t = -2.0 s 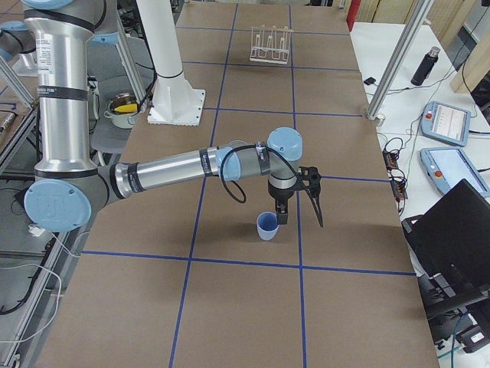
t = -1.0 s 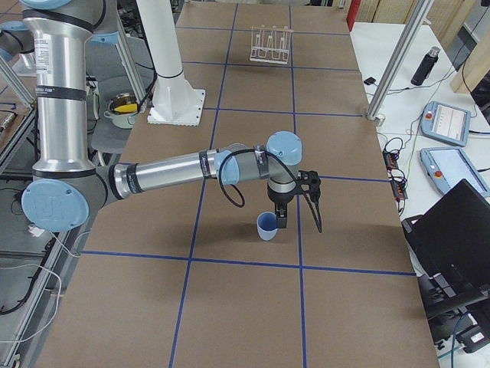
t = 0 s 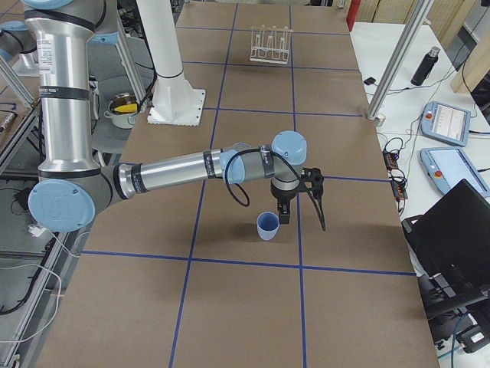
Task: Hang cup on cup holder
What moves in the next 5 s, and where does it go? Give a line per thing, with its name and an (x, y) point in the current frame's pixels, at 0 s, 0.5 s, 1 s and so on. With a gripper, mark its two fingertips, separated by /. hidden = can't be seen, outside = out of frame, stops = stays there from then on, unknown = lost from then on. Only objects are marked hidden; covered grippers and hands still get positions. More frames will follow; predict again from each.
light blue cup: (267, 226) (267, 226) (267, 226) (267, 226) (268, 225) (270, 222) (272, 219) (275, 188) (279, 153) (281, 130) hidden
robot's left gripper: outside outside outside outside outside outside outside outside outside (290, 7)/(289, 11) (293, 10)/(291, 13)
robot's right gripper: (281, 196)/(283, 220) (276, 197)/(279, 221) (274, 208)/(277, 231) (269, 217)/(272, 239) (268, 219)/(271, 241) (269, 225)/(271, 239) (272, 227)/(272, 228) (276, 202)/(276, 203) (279, 158)/(279, 159) (285, 134)/(285, 135) (305, 127)/(305, 128)

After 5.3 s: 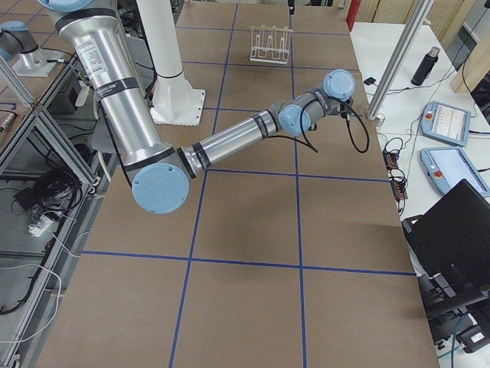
light blue cup: hidden hidden hidden (296, 63) (301, 56) (303, 50) (302, 46) (302, 42) (300, 40) (298, 40) (296, 41)
robot's left gripper: (293, 11)/(292, 14) (294, 11)/(293, 14) (293, 19)/(294, 21) (288, 34)/(290, 33) (288, 38)/(293, 30) (288, 40)/(297, 25) (289, 42)/(298, 24) (289, 44)/(298, 25) (289, 45)/(298, 26) (288, 44)/(297, 25) (288, 44)/(295, 30)
robot's right gripper: (303, 117)/(303, 118) (287, 98)/(286, 100) (283, 89)/(283, 90) (294, 72)/(294, 73) (297, 66)/(297, 67) (301, 58)/(300, 58) (300, 51)/(300, 52) (298, 50)/(297, 51) (295, 48)/(295, 49) stops

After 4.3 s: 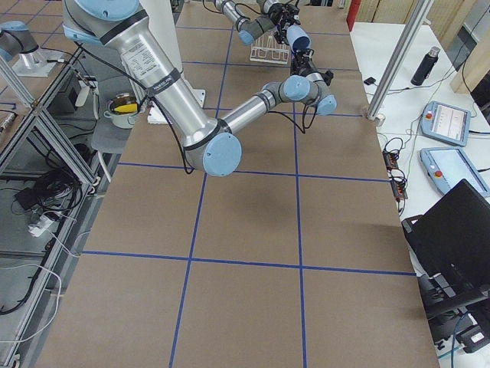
light blue cup: (299, 39) (297, 40) (294, 42) (295, 37) (298, 32) (302, 29) (305, 25) (305, 19) (304, 12) (309, 5) (313, 4)
robot's left gripper: (288, 45)/(298, 26) (288, 44)/(296, 27) (286, 44)/(293, 30) (285, 41)/(292, 27) (295, 31)/(301, 17) (298, 29)/(303, 15) (300, 27)/(305, 15) (301, 19)/(306, 11) (301, 6)/(306, 1) outside outside
robot's right gripper: (294, 48)/(293, 49) (292, 48)/(292, 49) (295, 44)/(289, 54) (303, 51)/(294, 72) (310, 74)/(305, 97) (311, 100)/(306, 121) (307, 120)/(304, 142) (309, 145)/(310, 167) (316, 163)/(320, 184) (318, 166)/(321, 188) (318, 167)/(321, 189)

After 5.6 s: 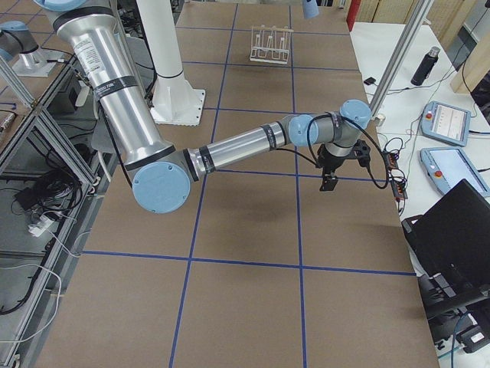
light blue cup: (310, 7) (295, 15) (284, 23) (282, 28) (282, 31) (282, 33) (282, 41) (282, 47) stops
robot's left gripper: outside/(309, 1) (291, 7)/(292, 12) (284, 13)/(285, 19) (282, 18)/(282, 24) (283, 20)/(282, 26) (283, 23)/(282, 29) (282, 27)/(281, 34) (281, 28)/(280, 36) (281, 20)/(279, 29) (286, 8)/(283, 16) outside/(283, 5)
robot's right gripper: (318, 168)/(322, 190) (317, 174)/(321, 195) (313, 176)/(317, 197) (312, 176)/(316, 197) (312, 176)/(315, 197) (311, 177)/(314, 198) (311, 175)/(314, 196) (309, 174)/(312, 195) (302, 175)/(304, 197) (285, 187)/(285, 210) (278, 196)/(277, 219)

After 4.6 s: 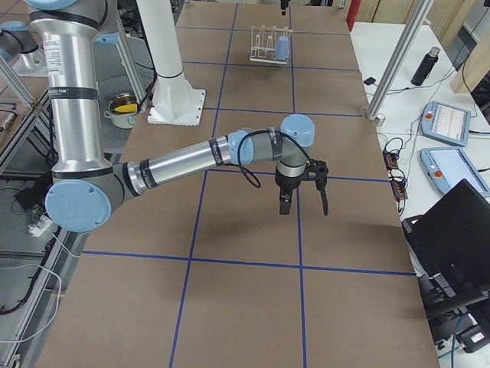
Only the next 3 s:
robot's left gripper: (287, 6)/(284, 14) outside/(283, 3) outside/(289, 1) stops
robot's right gripper: (284, 189)/(283, 212) (277, 197)/(275, 221) (273, 202)/(272, 226) (273, 207)/(272, 231) (274, 210)/(272, 235) (275, 216)/(273, 240) (279, 218)/(279, 243)

